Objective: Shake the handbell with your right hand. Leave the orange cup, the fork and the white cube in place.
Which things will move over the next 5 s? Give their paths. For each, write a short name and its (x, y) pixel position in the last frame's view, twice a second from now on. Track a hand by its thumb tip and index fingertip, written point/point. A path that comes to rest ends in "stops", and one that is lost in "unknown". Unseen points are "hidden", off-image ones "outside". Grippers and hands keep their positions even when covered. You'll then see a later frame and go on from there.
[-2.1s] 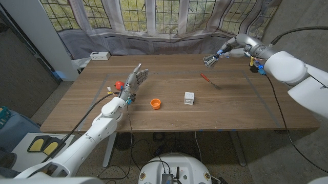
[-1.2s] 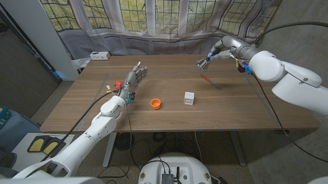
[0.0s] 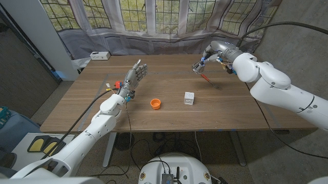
silver handbell with black handle: (199, 66) (197, 69) (196, 71) (196, 74) (196, 78) (197, 81) (197, 82) stops
right robot hand: (204, 61)/(202, 61) (202, 64)/(199, 63) (200, 66)/(197, 65) (200, 69)/(196, 69) (199, 72)/(195, 72) (199, 75)/(196, 75) (199, 76)/(196, 76) (199, 77)/(196, 77) stops

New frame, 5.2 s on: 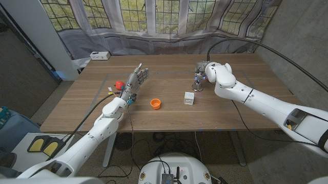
left robot hand: (141, 63)/(148, 68) (141, 64)/(148, 69) (141, 65)/(148, 70) (141, 65)/(148, 71) (141, 65)/(148, 71) (141, 65)/(148, 70) (142, 64)/(149, 69) (143, 61)/(150, 67) (143, 59)/(149, 64) stops
right robot hand: (198, 78)/(196, 79) (197, 78)/(196, 79) (195, 78)/(195, 76) (193, 78)/(194, 73) (191, 78)/(193, 71) (187, 74)/(192, 67) (186, 68)/(191, 61) (189, 61)/(194, 54) (195, 56)/(199, 50) (203, 54)/(205, 50) (209, 55)/(210, 51)

